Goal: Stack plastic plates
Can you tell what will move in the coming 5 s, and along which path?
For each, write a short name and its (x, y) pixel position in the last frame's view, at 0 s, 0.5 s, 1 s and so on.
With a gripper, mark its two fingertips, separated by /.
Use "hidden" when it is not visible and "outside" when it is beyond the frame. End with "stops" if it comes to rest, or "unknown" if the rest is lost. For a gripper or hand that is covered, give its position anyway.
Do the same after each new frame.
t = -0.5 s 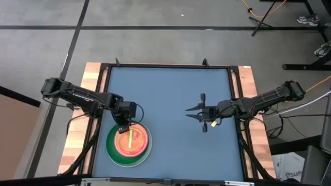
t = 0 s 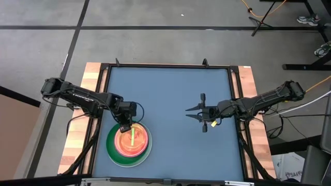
robot's left gripper: (129, 126)/(129, 127) (128, 127)/(129, 130) (126, 129)/(127, 132) (133, 132)/(133, 135) (149, 118)/(149, 121) (159, 111)/(159, 113) (160, 109)/(160, 109) (145, 98)/(145, 98) (129, 95)/(129, 95) (126, 97)/(126, 97) (125, 100)/(125, 100)
robot's right gripper: (186, 114)/(186, 110) (186, 114)/(186, 110) (186, 114)/(186, 110) (186, 114)/(186, 110) (186, 114)/(186, 110) (186, 111)/(186, 108) (186, 107)/(186, 107) (196, 104)/(196, 104) (206, 102)/(206, 102) (210, 103)/(210, 103) (211, 105)/(211, 105)

